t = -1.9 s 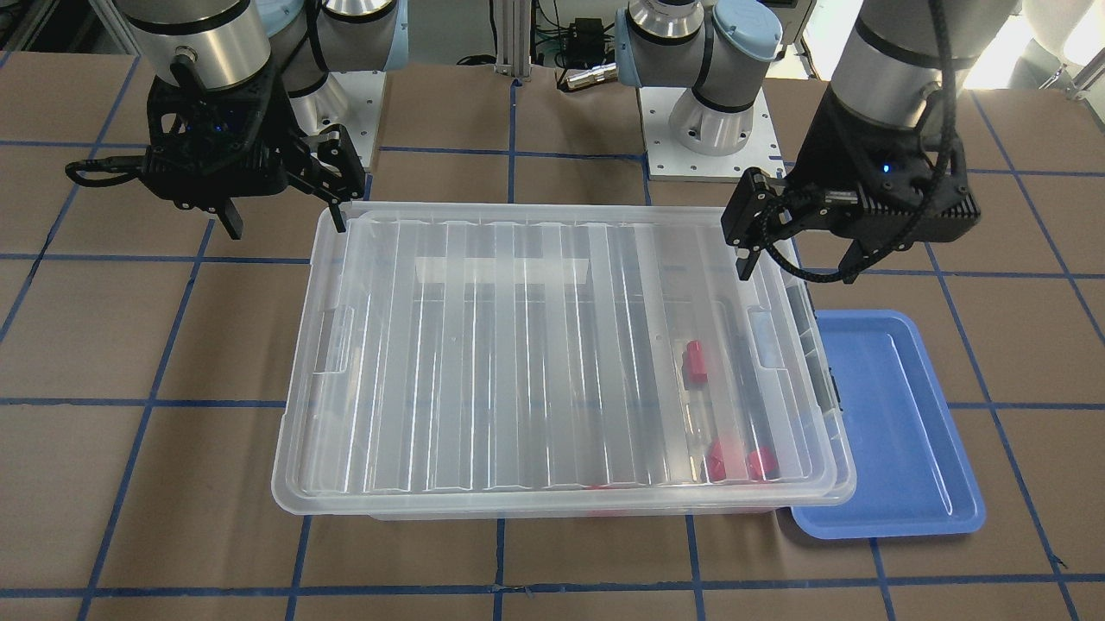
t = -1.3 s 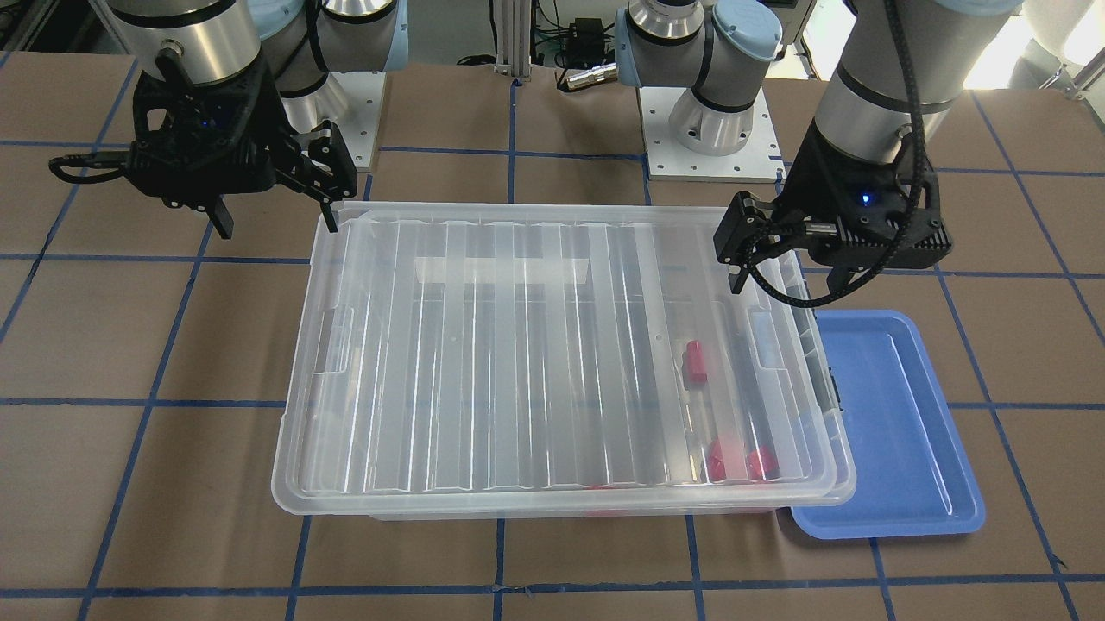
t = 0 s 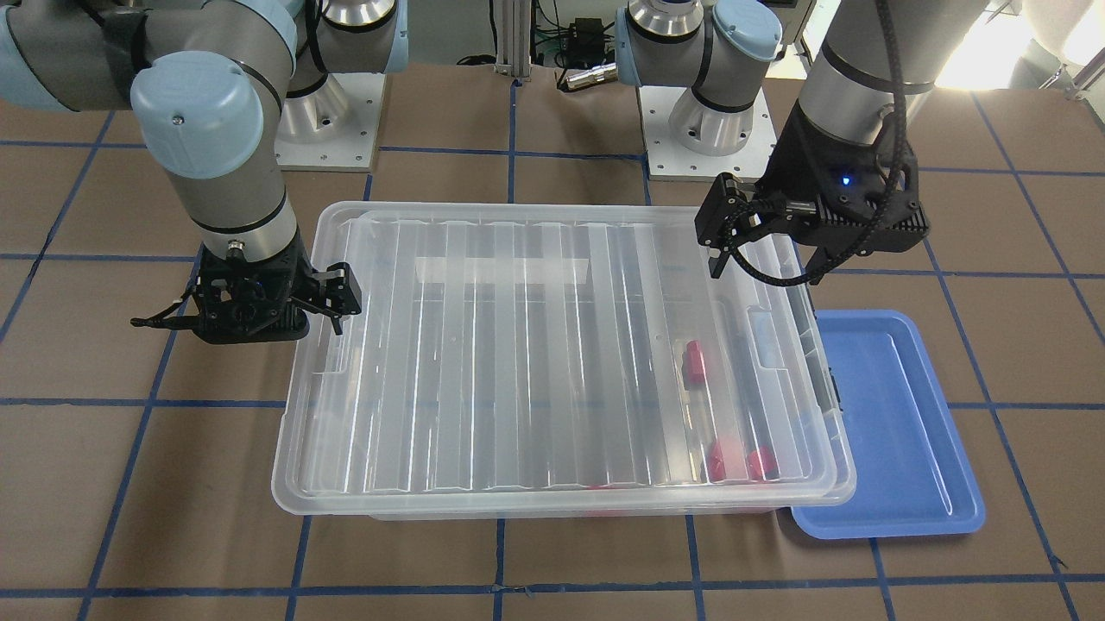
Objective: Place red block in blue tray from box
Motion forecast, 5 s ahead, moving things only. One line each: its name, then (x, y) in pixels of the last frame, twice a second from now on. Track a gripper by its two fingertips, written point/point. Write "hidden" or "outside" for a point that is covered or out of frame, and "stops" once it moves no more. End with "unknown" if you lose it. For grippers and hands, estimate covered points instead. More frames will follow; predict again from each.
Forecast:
clear plastic box lid: (554, 348) (502, 348) (450, 348) (417, 348) (392, 347) stops
robot's left gripper: (805, 279)/(716, 273) (814, 269)/(726, 265) (814, 254)/(725, 250) (793, 272)/(709, 269) (746, 309)/(673, 301) (736, 338)/(670, 330) (728, 338)/(665, 337) (727, 339)/(667, 341) (722, 345)/(664, 348) (718, 355)/(664, 359) (712, 365)/(670, 368)
robot's right gripper: (336, 326)/(256, 331) (303, 326)/(221, 328) (226, 335)/(138, 331) (156, 332)/(63, 329) (148, 327)/(55, 325) (171, 319)/(78, 320) (257, 248)/(163, 254) (289, 232)/(193, 234) (288, 226)/(191, 226) stops

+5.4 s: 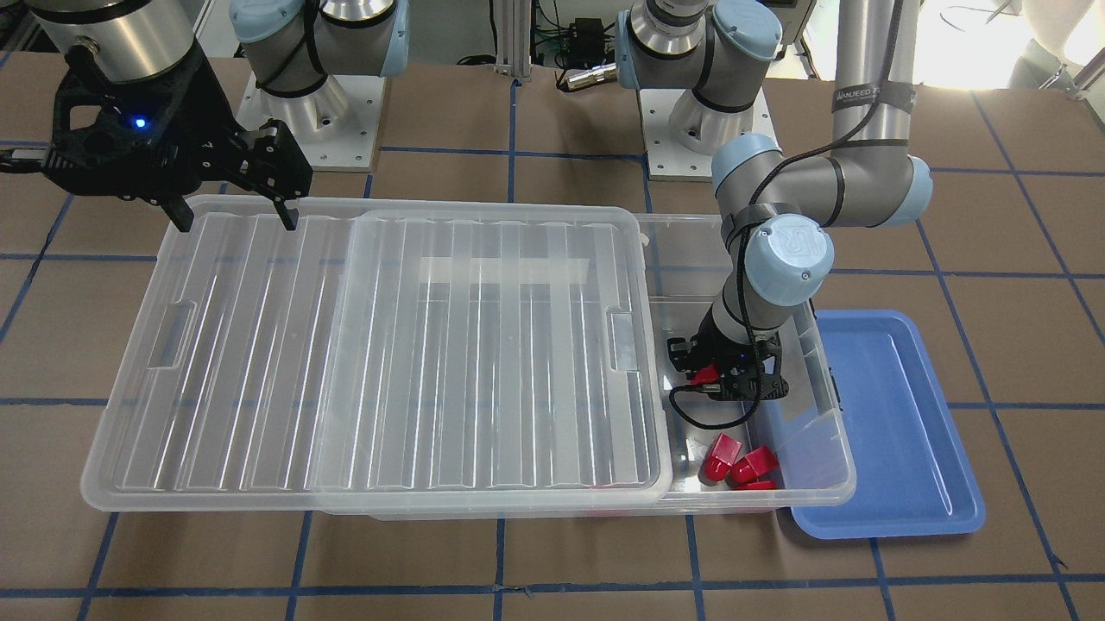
clear plastic box lid: (392, 347) (392, 347) (392, 347) (392, 347) (392, 347) (392, 347) (392, 347) (399, 347) (447, 348) (483, 348) (503, 348)
red block: (703, 371) (779, 369) (856, 367) (919, 369) (894, 388) (870, 408) stops
robot's left gripper: (711, 373)/(689, 374) (752, 352)/(726, 353) (875, 343)/(847, 342) (924, 379)/(900, 376) (885, 411)/(864, 409) (894, 414)/(868, 411) (961, 385)/(895, 379) (884, 317)/(797, 305) (779, 250)/(686, 232) (786, 220)/(694, 204) (835, 210)/(744, 200)
robot's right gripper: (289, 223)/(193, 224) (289, 221)/(193, 222) (289, 221)/(193, 222) (289, 222)/(193, 223) (220, 228)/(118, 229) (64, 221)/outside (80, 262)/outside (124, 294)/(46, 295) (173, 307)/(99, 310) (260, 325)/(185, 328) (282, 326)/(208, 331)

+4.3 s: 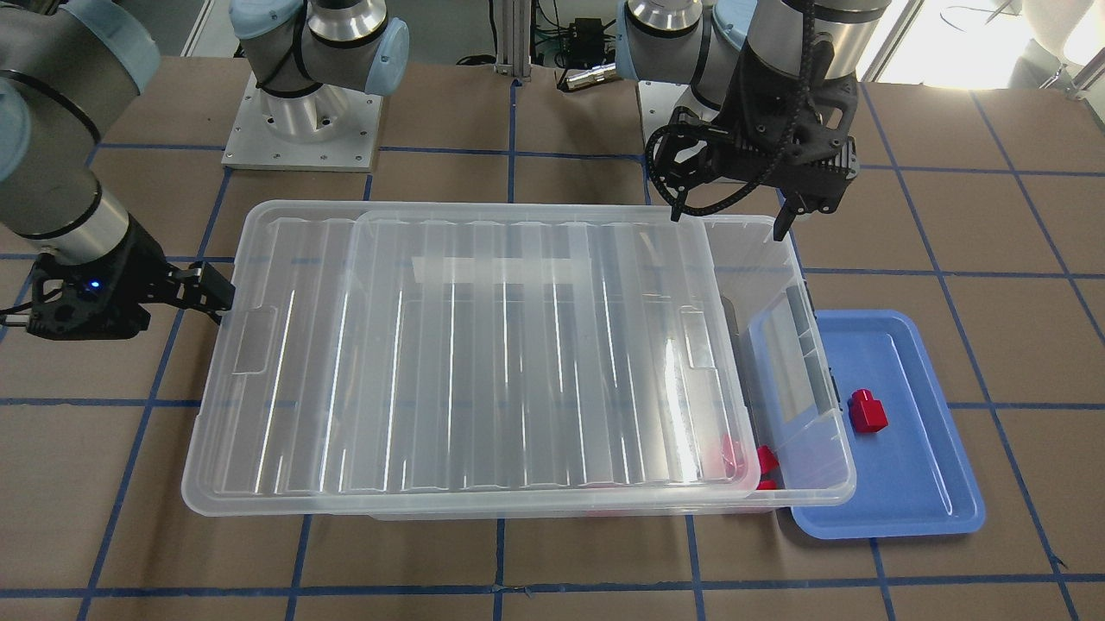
clear plastic box lid: (475, 348) (495, 348) (515, 348) (532, 348) stops
robot's left gripper: (773, 232)/(680, 215) (824, 214)/(732, 202) (841, 207)/(750, 197) (842, 209)/(752, 200) (833, 215)/(745, 206) (825, 222)/(738, 213) (815, 231)/(730, 221) stops
robot's right gripper: (223, 319)/(149, 322) (280, 326)/(206, 330) (276, 326)/(199, 331) (289, 266)/(197, 271) (331, 201)/(238, 204) stops

